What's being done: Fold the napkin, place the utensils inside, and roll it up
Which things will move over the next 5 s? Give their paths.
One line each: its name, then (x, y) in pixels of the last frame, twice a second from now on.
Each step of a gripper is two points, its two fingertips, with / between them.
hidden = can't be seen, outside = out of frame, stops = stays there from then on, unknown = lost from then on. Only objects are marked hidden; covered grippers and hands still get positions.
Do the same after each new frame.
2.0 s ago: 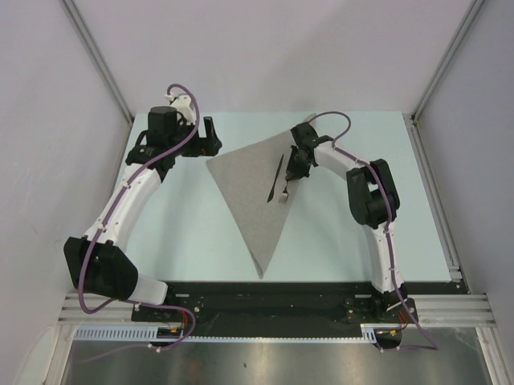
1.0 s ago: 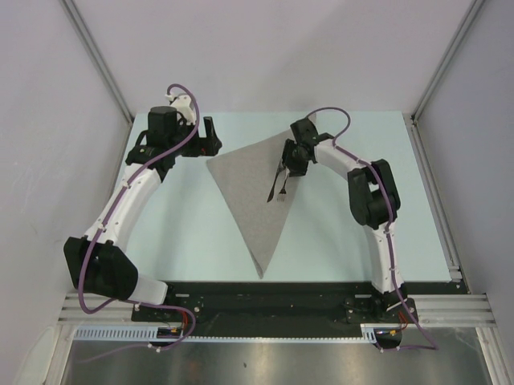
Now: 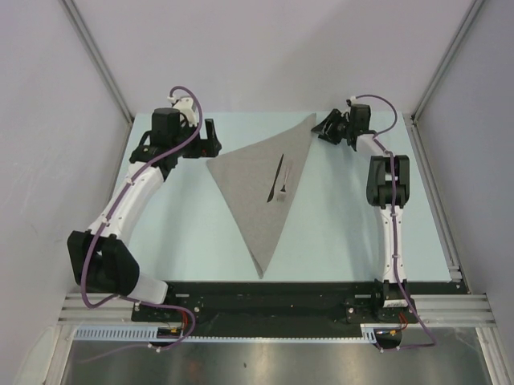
robot's right gripper: (312, 131)/(319, 136) (308, 120)/(316, 127) (307, 121)/(312, 126) (313, 121)/(316, 125) (315, 123)/(315, 123) (314, 123)/(314, 123) (304, 131)/(304, 131) (292, 156)/(292, 156) (288, 175)/(288, 175) (285, 186)/(285, 186) (285, 190)/(285, 190)

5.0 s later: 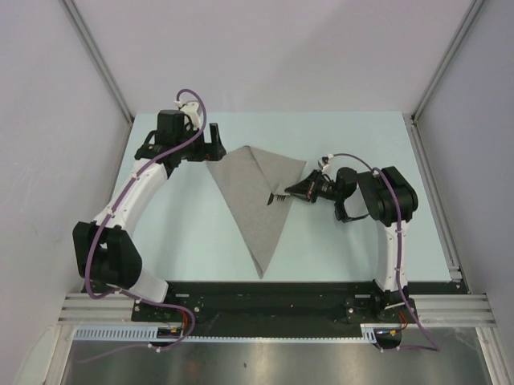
grey cloth napkin: (258, 192) (258, 192) (258, 192) (258, 192) (258, 192) (258, 192) (258, 192) (258, 191) (258, 188) (256, 182) (256, 178)
robot's right gripper: (285, 190)/(285, 190) (286, 189)/(287, 191) (267, 223)/(275, 219) (267, 271)/(277, 263) (254, 279)/(266, 268) (253, 279)/(263, 268) (257, 278)/(263, 271) (261, 273)/(261, 273) (264, 239)/(264, 239) (277, 181)/(277, 181) (286, 163)/(286, 163)

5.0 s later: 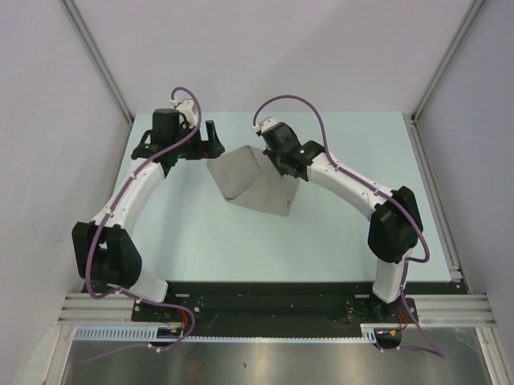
grey cloth napkin: (256, 178) (256, 178) (257, 176) (258, 175) (259, 175) (259, 175) (259, 175) (259, 175) (260, 175) (266, 181) (269, 187)
robot's left gripper: (199, 150)/(223, 149) (200, 151)/(223, 150) (200, 151)/(224, 149) (198, 150)/(221, 148) (197, 150)/(221, 148) (197, 150)/(221, 148) (198, 150)/(222, 148) (199, 150)/(223, 148) (199, 150)/(223, 148) (200, 152)/(223, 150) (210, 191)/(231, 188)
robot's right gripper: (286, 164)/(286, 164) (278, 162)/(278, 162) (279, 159)/(279, 159) (292, 150)/(292, 150) (295, 157)/(295, 157) (301, 163)/(301, 163) (295, 150)/(312, 143) (296, 161)/(309, 157) (300, 163)/(302, 163) (303, 197)/(303, 197) (296, 215)/(310, 221)

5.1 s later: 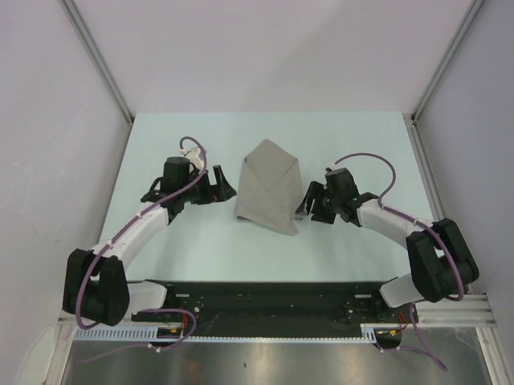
robot's left gripper: (214, 195)/(235, 192) (218, 199)/(238, 195) (218, 200)/(238, 195) (217, 199)/(238, 195) (219, 198)/(239, 193) (220, 206)/(240, 201) stops
robot's right gripper: (296, 212)/(311, 218) (289, 227)/(299, 232) (290, 230)/(290, 230) (290, 188)/(290, 188) (290, 181)/(290, 181) (281, 228)/(297, 231) (281, 224)/(299, 228) (267, 220)/(285, 212) (279, 230)/(290, 220) (286, 229)/(293, 222) (290, 222)/(290, 222)

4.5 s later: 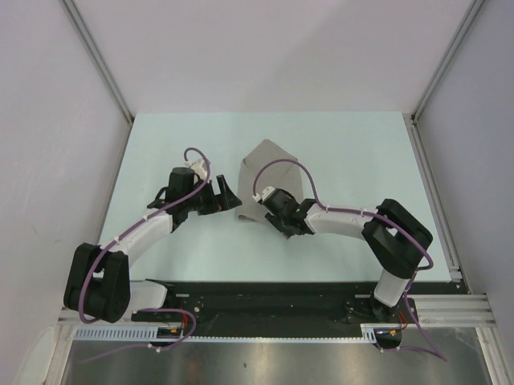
robot's left gripper: (221, 207)/(240, 202) (221, 207)/(240, 203) (223, 206)/(242, 201) (227, 206)/(245, 201) (236, 210)/(249, 205) (242, 211)/(247, 208) (243, 211)/(245, 210) (235, 212)/(249, 205) (235, 216)/(248, 210) (239, 216)/(250, 210) (245, 214)/(250, 211)
robot's right gripper: (287, 229)/(293, 222) (289, 220)/(289, 220) (292, 197)/(292, 197) (295, 199)/(295, 199) (294, 205)/(294, 205) (295, 210)/(295, 210) (295, 217)/(301, 210) (292, 210)/(311, 197) (267, 213)/(281, 210) (266, 219)/(278, 216) (254, 226)/(271, 215)

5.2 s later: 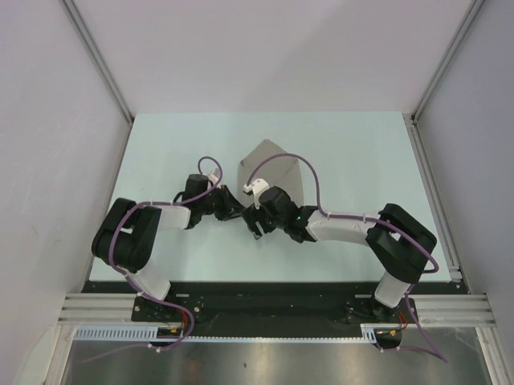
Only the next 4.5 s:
grey cloth napkin: (270, 184) (270, 184) (270, 184) (270, 184) (269, 184) (267, 190) (265, 198) stops
robot's left gripper: (247, 212)/(249, 211) (248, 212)/(248, 212) (245, 210)/(245, 210) (244, 210)/(244, 210) (235, 210)/(244, 202) (217, 216)/(230, 208) (214, 216)/(231, 214) (225, 218)/(243, 219) (232, 215)/(245, 218) (235, 217)/(245, 219)
robot's right gripper: (249, 227)/(266, 213) (242, 230)/(258, 213) (249, 216)/(264, 202) (260, 215)/(272, 204) (263, 212)/(263, 212) (261, 224)/(261, 224) (255, 225)/(255, 225) (258, 230)/(258, 230) stops

